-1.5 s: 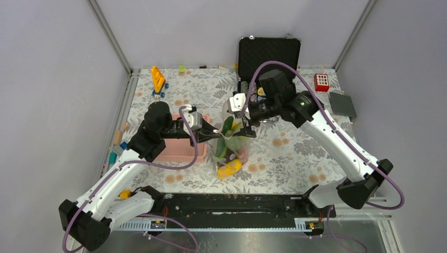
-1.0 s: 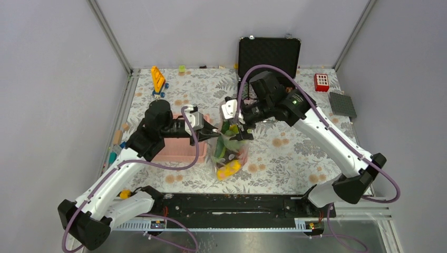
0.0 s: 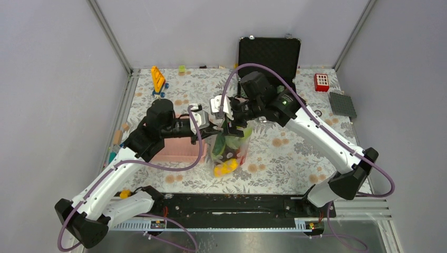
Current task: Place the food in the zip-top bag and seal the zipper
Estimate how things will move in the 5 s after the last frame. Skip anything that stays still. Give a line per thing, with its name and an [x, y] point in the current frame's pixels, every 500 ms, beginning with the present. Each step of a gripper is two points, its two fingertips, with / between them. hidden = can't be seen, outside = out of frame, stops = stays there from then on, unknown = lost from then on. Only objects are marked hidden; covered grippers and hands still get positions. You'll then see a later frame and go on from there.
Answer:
clear zip-top bag of toy food: [231, 147] [238, 146] [245, 145] [246, 144] [245, 145] [243, 146] [241, 147] [240, 147] [239, 147] stops
robot's left gripper: [221, 129]/[221, 131] [220, 130]/[220, 132] [217, 115]/[225, 137] [232, 113]/[237, 125] [232, 117]/[233, 121] [231, 117]/[232, 121] [234, 120]/[234, 121] [231, 124]/[231, 124] [230, 124]/[230, 125] [228, 125]/[228, 126] [226, 126]/[227, 127]
robot's right gripper: [222, 134]/[219, 115] [221, 129]/[221, 129] [235, 121]/[235, 121] [236, 120]/[236, 120] [236, 119]/[236, 119] [236, 121]/[236, 121] [235, 122]/[235, 122] [230, 122]/[235, 109] [221, 124]/[225, 111] [223, 122]/[224, 121] [222, 125]/[223, 122]

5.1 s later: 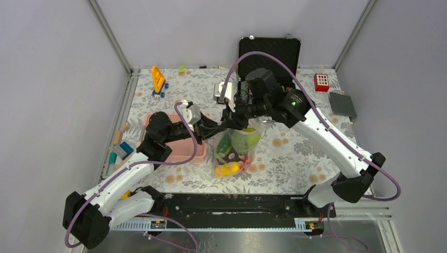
clear zip-top bag of toy food: [236, 148] [235, 148] [235, 147] [235, 146] [241, 144] [250, 139] [244, 142] stops
robot's left gripper: [227, 126]/[227, 127] [226, 126]/[226, 127] [222, 125]/[222, 126] [218, 123]/[218, 124] [215, 121]/[215, 121] [221, 106]/[230, 126] [235, 105]/[238, 126] [239, 117]/[239, 118] [235, 119]/[235, 120] stops
robot's right gripper: [221, 126]/[221, 121] [219, 124]/[219, 124] [224, 122]/[224, 122] [229, 121]/[229, 121] [248, 119]/[248, 119] [244, 116]/[244, 116] [239, 117]/[239, 117] [240, 116]/[240, 116] [248, 115]/[248, 115] [248, 116]/[255, 103] [258, 113]/[268, 107]

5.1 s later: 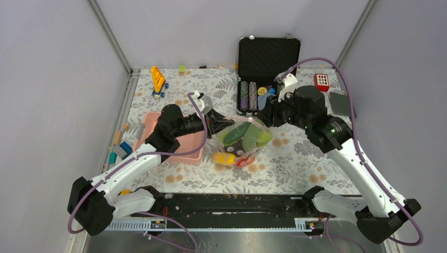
robot's right gripper: [257, 114]/[265, 111] [259, 121]/[269, 116] [259, 119]/[261, 119] [263, 118]/[265, 118] [256, 118]/[257, 118] [242, 129]/[244, 129] [252, 128]/[263, 124] [257, 123]/[270, 119] [256, 117]/[258, 117] [245, 129]/[245, 129] [245, 117]/[246, 117]

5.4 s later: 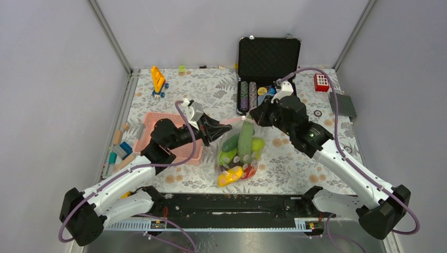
clear zip-top bag of toy food: [238, 150] [235, 149] [238, 147] [238, 148] [238, 146] [238, 143] [240, 141] [249, 145] stops
robot's left gripper: [232, 126]/[232, 126] [232, 125]/[232, 125] [230, 124]/[230, 124] [230, 126]/[230, 126] [230, 126]/[230, 126] [224, 116]/[224, 116] [221, 115]/[221, 115] [219, 98]/[231, 121] [240, 110]/[241, 134] [243, 117]/[244, 133] [246, 127]/[246, 129]
robot's right gripper: [251, 112]/[251, 112] [237, 126]/[238, 125] [248, 125]/[258, 119] [245, 128]/[253, 114] [240, 129]/[242, 121] [241, 121]/[241, 121] [247, 120]/[247, 120] [247, 123]/[247, 123] [248, 126]/[248, 126] stops

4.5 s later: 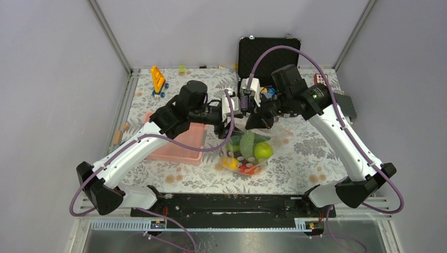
robot's left gripper: [244, 118]/[244, 133] [246, 128]/[246, 129] [244, 131]/[244, 131] [246, 123]/[246, 124] [245, 124]/[245, 124] [237, 130]/[237, 130] [237, 131]/[237, 132] [238, 129]/[238, 130] stops
robot's right gripper: [246, 126]/[246, 126] [246, 127]/[246, 127] [245, 130]/[245, 130] [252, 124]/[252, 124] [261, 125]/[261, 125] [252, 128]/[255, 117] [262, 119]/[271, 105] [261, 132]/[267, 117] [257, 134]/[261, 121] [249, 127]/[251, 123] [242, 124]/[242, 124]

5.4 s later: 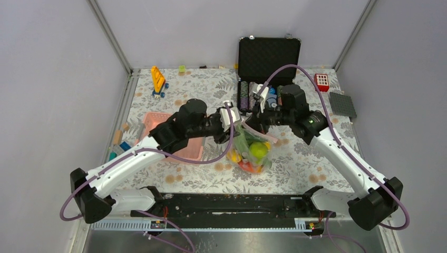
clear zip-top bag of toy food: [251, 148] [249, 153] [248, 154] [249, 155] [248, 156] stops
robot's left gripper: [238, 123]/[241, 133] [237, 119]/[242, 136] [240, 128]/[241, 140] [244, 137]/[244, 138] [240, 128]/[241, 142] [238, 132]/[240, 143] [241, 130]/[242, 144] [244, 136]/[244, 141] [243, 142]/[243, 142] [239, 138]/[239, 138] [239, 137]/[239, 138]
robot's right gripper: [241, 126]/[241, 126] [240, 137]/[240, 137] [240, 139]/[240, 139] [243, 140]/[243, 140] [246, 139]/[246, 139] [247, 141]/[247, 141] [248, 143]/[248, 143] [248, 143]/[248, 143] [248, 144]/[248, 140] [254, 139]/[259, 120] [241, 138]/[240, 120]

